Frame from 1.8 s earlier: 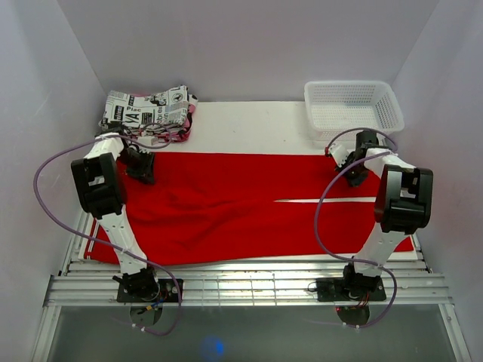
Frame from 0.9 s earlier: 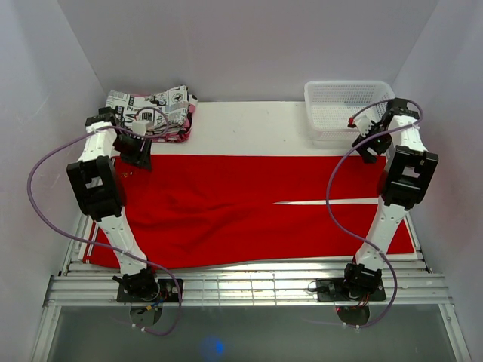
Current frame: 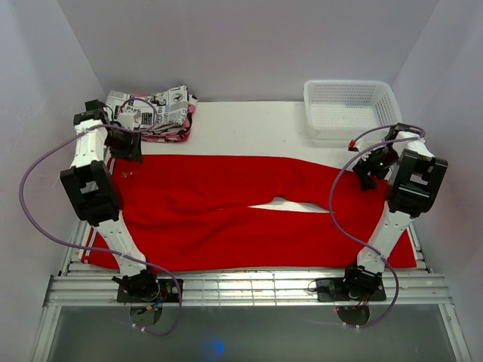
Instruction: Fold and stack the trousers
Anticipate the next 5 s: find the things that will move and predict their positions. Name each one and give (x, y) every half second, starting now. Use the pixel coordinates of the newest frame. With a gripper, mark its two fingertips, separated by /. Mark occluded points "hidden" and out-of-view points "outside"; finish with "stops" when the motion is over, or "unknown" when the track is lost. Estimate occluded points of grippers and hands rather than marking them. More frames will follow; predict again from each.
red trousers: (241, 215) (241, 215) (241, 214) (240, 209) (236, 197) (228, 186) (233, 210) (240, 213) (241, 212) (243, 204) (243, 201)
robot's left gripper: (132, 160)/(143, 161) (107, 146)/(117, 150) (118, 158)/(124, 164) (121, 162)/(121, 162) (117, 137)/(117, 137) (103, 119)/(103, 119) (76, 189)/(98, 196) (70, 170)/(91, 179) (117, 197)/(131, 199) (114, 191)/(129, 188) (115, 192)/(130, 188)
robot's right gripper: (363, 190)/(371, 178) (370, 182)/(370, 182) (373, 174)/(373, 174) (376, 168)/(376, 168) (380, 133)/(380, 133) (401, 138)/(401, 138) (382, 238)/(388, 222) (404, 213)/(414, 195) (364, 236)/(371, 228) (367, 187)/(374, 181) (377, 196)/(391, 195)

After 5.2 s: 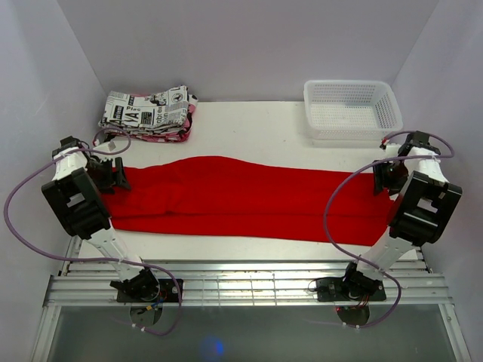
robot's left gripper: (115, 192)/(130, 188) (115, 193)/(130, 189) (114, 192)/(130, 188) (75, 189)/(93, 181) (93, 214)/(107, 206) (97, 216)/(103, 212) (93, 197)/(93, 197) (88, 196)/(88, 196) (97, 225)/(97, 225) stops
robot's right gripper: (375, 194)/(389, 194) (375, 190)/(389, 191) (378, 191)/(378, 191) (381, 175)/(381, 175) (386, 177)/(386, 177) (390, 174)/(390, 174) (399, 164)/(399, 164) (409, 193)/(409, 193) (398, 220)/(398, 220) (403, 195)/(403, 195) (398, 210)/(398, 210)

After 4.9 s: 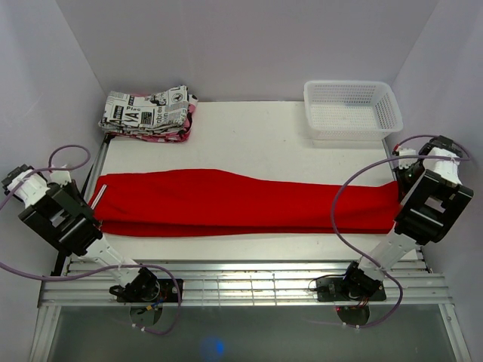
robot's left gripper: (92, 213)/(92, 213) (101, 231)/(101, 231) (103, 231)/(103, 231) (104, 232)/(104, 232) (92, 233)/(102, 227) (112, 179)/(130, 184) (132, 168)/(149, 172) (139, 197)/(156, 196) (137, 204)/(156, 201) (157, 160)/(169, 164) (234, 165)/(237, 175)
robot's right gripper: (401, 201)/(401, 201) (400, 211)/(400, 211) (409, 181)/(409, 181) (402, 209)/(402, 209) (398, 212)/(399, 212) (390, 199)/(397, 199) (388, 202)/(394, 203) (398, 191)/(398, 191) (397, 197)/(397, 197) (396, 202)/(396, 202) (390, 199)/(390, 199)

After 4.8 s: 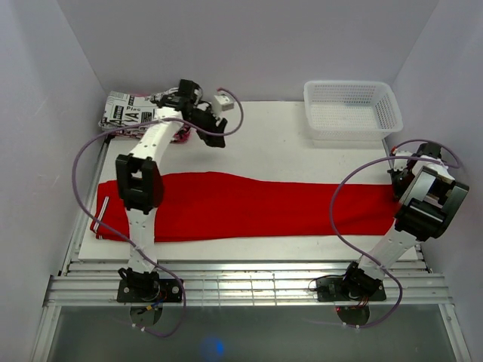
robot's left gripper: (219, 137)/(225, 147) (230, 171)/(231, 177) (230, 171)/(231, 179) (230, 163)/(232, 173) (220, 172)/(220, 172) (214, 165)/(216, 170) (214, 165)/(218, 173) (214, 172)/(216, 176) (214, 175)/(214, 175) (205, 172)/(205, 172) (203, 170)/(203, 170)
robot's right gripper: (394, 200)/(394, 200) (388, 199)/(388, 199) (389, 198)/(389, 198) (389, 198)/(389, 198) (389, 198)/(389, 198) (392, 194)/(392, 194) (391, 194)/(391, 194) (391, 194)/(391, 194) (392, 193)/(392, 193) (395, 190)/(395, 190) (394, 183)/(394, 183)

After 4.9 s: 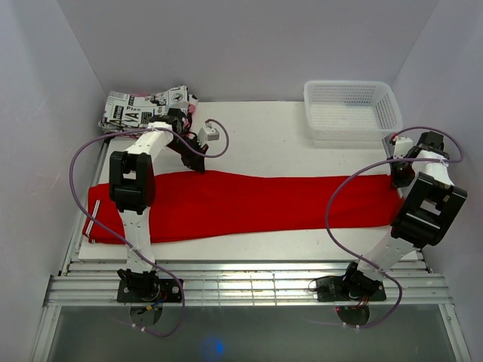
red trousers: (232, 204) (230, 200) (229, 198) (229, 198) (227, 200) (227, 201) (228, 202) (234, 209) (242, 217) stops
robot's left gripper: (204, 172)/(204, 172) (200, 164)/(200, 164) (193, 161)/(200, 169) (216, 149)/(223, 159) (222, 188)/(226, 195) (221, 185)/(225, 194) (223, 182)/(228, 190) (210, 209)/(213, 217) stops
robot's right gripper: (392, 187)/(392, 187) (389, 175)/(389, 175) (369, 173)/(381, 172) (374, 170)/(378, 170) (369, 212)/(369, 212) (382, 181)/(392, 176) (355, 197)/(362, 193) (377, 224)/(383, 220) (386, 206)/(392, 201) (380, 217)/(384, 213) (382, 215)/(387, 210)

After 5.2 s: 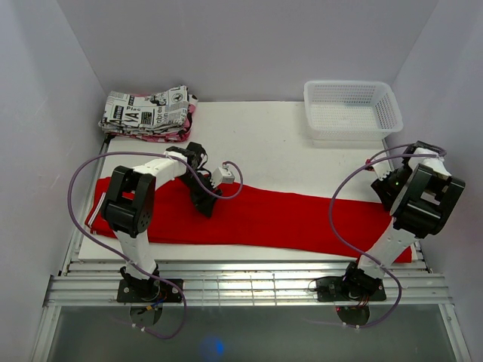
red trousers: (242, 217) (242, 217) (242, 219) (242, 219) (244, 216) (244, 214) (244, 215) (242, 216) (243, 215) (244, 214) (254, 218)
robot's left gripper: (208, 208)/(211, 217) (208, 208)/(211, 216) (208, 208)/(211, 216) (208, 208)/(211, 216) (209, 207)/(212, 216) (210, 207)/(213, 215) (210, 207)/(213, 216) (205, 169)/(214, 179) (171, 168)/(180, 173) (181, 179)/(181, 179) (180, 196)/(180, 196)
robot's right gripper: (386, 211)/(393, 205) (388, 214)/(394, 209) (394, 221)/(399, 216) (400, 219)/(400, 219) (409, 203)/(409, 203) (405, 195)/(405, 195) (405, 199)/(405, 199) (395, 205)/(408, 193) (327, 195)/(331, 187) (327, 214)/(330, 210) (278, 154)/(282, 146)

